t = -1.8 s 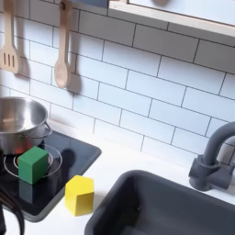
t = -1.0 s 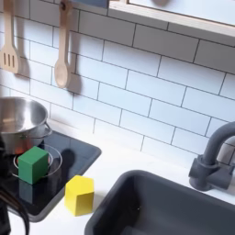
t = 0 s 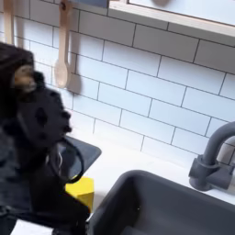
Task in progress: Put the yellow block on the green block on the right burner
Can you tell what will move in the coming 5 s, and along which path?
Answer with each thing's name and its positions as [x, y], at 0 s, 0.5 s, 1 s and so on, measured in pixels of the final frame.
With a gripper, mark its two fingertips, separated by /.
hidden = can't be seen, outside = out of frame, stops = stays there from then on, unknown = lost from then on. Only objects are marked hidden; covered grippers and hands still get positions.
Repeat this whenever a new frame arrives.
gripper: [10, 232]/outside [30, 207]/[74, 216] [38, 188]/[78, 196] [53, 173]/[90, 181] [68, 153]/[103, 161] [75, 150]/[107, 158] [69, 155]/[100, 164] [68, 157]/[97, 167] [67, 154]/[98, 163] [67, 154]/[98, 163] [69, 162]/[99, 173]

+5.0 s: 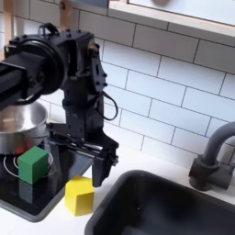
yellow pentagonal block: [79, 195] [79, 195] [79, 195] [78, 195] [76, 194] [74, 193] [77, 177] [81, 157] [76, 144] [53, 135] [22, 133]
gripper: [69, 162]/[99, 173] [71, 175]/[100, 187] [66, 174]/[94, 187] [65, 181]/[93, 195] [66, 188]/[90, 200] [64, 187]/[85, 197] [69, 170]/[90, 178] [74, 150]/[96, 155] [70, 139]/[92, 144] [47, 130]/[69, 134] [17, 126]/[40, 130]

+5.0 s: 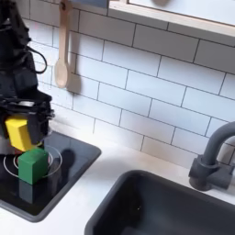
yellow pentagonal block: [22, 133] [18, 145] [26, 144] [32, 140] [34, 140] [33, 141] [34, 142] stops
gripper: [17, 126]/[40, 130] [7, 141]/[30, 146] [16, 142]/[38, 149] [25, 134]/[47, 141] [26, 131]/[48, 137] [25, 135]/[46, 141] [25, 136]/[47, 142] [25, 136]/[46, 142] [27, 138]/[48, 145] [26, 139]/[48, 145] [23, 142]/[51, 150]

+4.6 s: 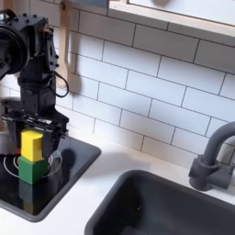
gripper: [26, 139]/[48, 146] [23, 142]/[51, 150] [22, 138]/[51, 145] [19, 124]/[49, 129] [16, 114]/[46, 119] [15, 117]/[47, 122] [12, 139]/[44, 148] [4, 168]/[36, 184] [2, 182]/[34, 198] [3, 184]/[35, 200] [3, 184]/[35, 200]

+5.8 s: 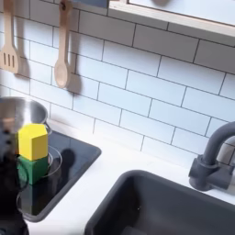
gripper: outside [2, 221]/outside [15, 185]/[43, 199] [20, 156]/[49, 167] [29, 136]/[43, 140] [39, 124]/[39, 124] [50, 103]/[50, 103] [47, 88]/[47, 88] [34, 77]/[34, 77] [33, 62]/[33, 62] [35, 39]/[35, 39]

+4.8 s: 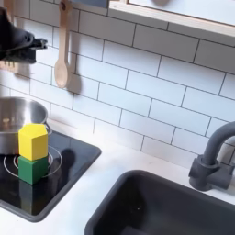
gripper: [33, 48]/[33, 48] [39, 29]/[39, 29] [37, 17]/[37, 17] [29, 2]/[29, 2] outside outside outside outside outside outside outside

